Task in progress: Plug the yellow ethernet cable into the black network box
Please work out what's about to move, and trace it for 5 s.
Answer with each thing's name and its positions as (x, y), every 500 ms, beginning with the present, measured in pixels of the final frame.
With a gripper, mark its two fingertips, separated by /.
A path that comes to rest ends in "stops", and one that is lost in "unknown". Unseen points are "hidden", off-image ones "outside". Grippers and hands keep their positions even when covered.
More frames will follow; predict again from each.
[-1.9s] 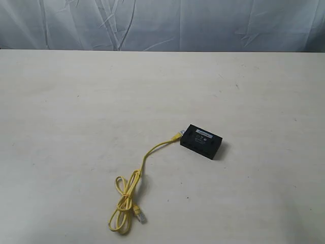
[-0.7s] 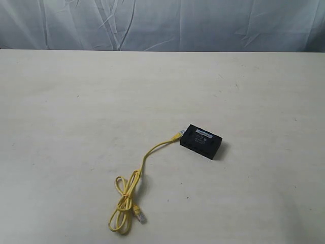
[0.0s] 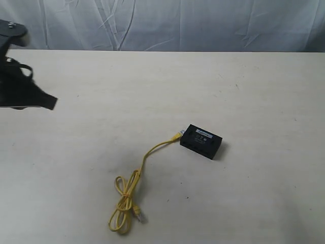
yellow ethernet cable: (132, 188) (132, 188) (132, 188) (132, 188) (127, 186) (114, 185) (91, 194) (94, 194) (102, 191) (103, 198) (103, 202)
robot's left gripper: (43, 102)/(43, 103) (138, 112)/(138, 112) (160, 137)/(160, 137) (160, 135)/(164, 145) (158, 147)/(162, 158) (149, 149)/(149, 151) (124, 151)/(124, 153) (124, 155)/(124, 157) (136, 144)/(137, 146) (134, 157)/(134, 159) (136, 163)/(136, 165)
robot's right gripper: outside outside outside outside outside outside outside outside outside (300, 110)/(300, 110) (219, 124)/(219, 124)

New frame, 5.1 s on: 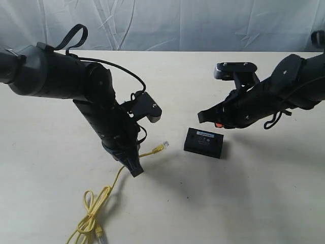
yellow ethernet cable: (103, 202) (104, 202) (105, 199) (107, 190) (103, 188) (102, 187) (101, 187) (101, 188) (100, 194) (106, 193) (107, 194)
black network box: (204, 143) (201, 145) (200, 145) (200, 145) (200, 145) (200, 145) (194, 146) stops
robot's left gripper: (136, 163)/(136, 165) (136, 163)/(137, 164) (138, 161)/(138, 163) (144, 154)/(144, 155) (144, 156)/(144, 158) (145, 157)/(145, 159) (145, 158)/(146, 160) (150, 162)/(151, 163) (139, 157)/(140, 159) (143, 162)/(144, 164) (147, 158)/(147, 159)
robot's right gripper: (215, 124)/(215, 124) (213, 136)/(213, 136) (212, 143)/(212, 143) (209, 133)/(209, 133) (219, 129)/(219, 129) (207, 140)/(207, 140) (203, 137)/(203, 137) stops

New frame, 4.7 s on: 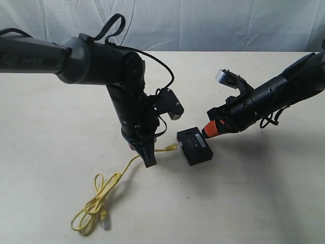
yellow ethernet cable: (108, 193) (107, 195) (107, 196) (109, 192) (111, 192) (112, 192) (114, 190) (115, 188) (116, 187) (114, 188) (113, 188)
robot's left gripper: (148, 156)/(149, 158) (146, 161)/(146, 162) (149, 160)/(149, 162) (152, 156)/(152, 158) (152, 155)/(152, 156) (157, 156)/(157, 158) (158, 155)/(158, 156) (157, 152)/(158, 154) (156, 150)/(156, 152) (158, 144)/(160, 154) (126, 109)/(128, 113)
robot's right gripper: (202, 135)/(202, 135) (202, 135)/(202, 135) (202, 135)/(202, 135) (202, 135)/(202, 135) (202, 135)/(202, 135) (201, 136)/(201, 136) (200, 138)/(200, 138) (202, 138)/(202, 138) (200, 139)/(200, 139) (200, 139)/(200, 139) (215, 126)/(215, 126)

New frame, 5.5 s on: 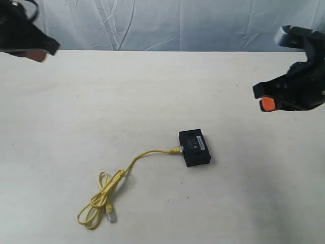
robot's left gripper: (42, 56)/(42, 57) outside outside outside outside outside outside outside outside outside outside
robot's right gripper: (262, 105)/(262, 105) outside outside outside outside outside stops

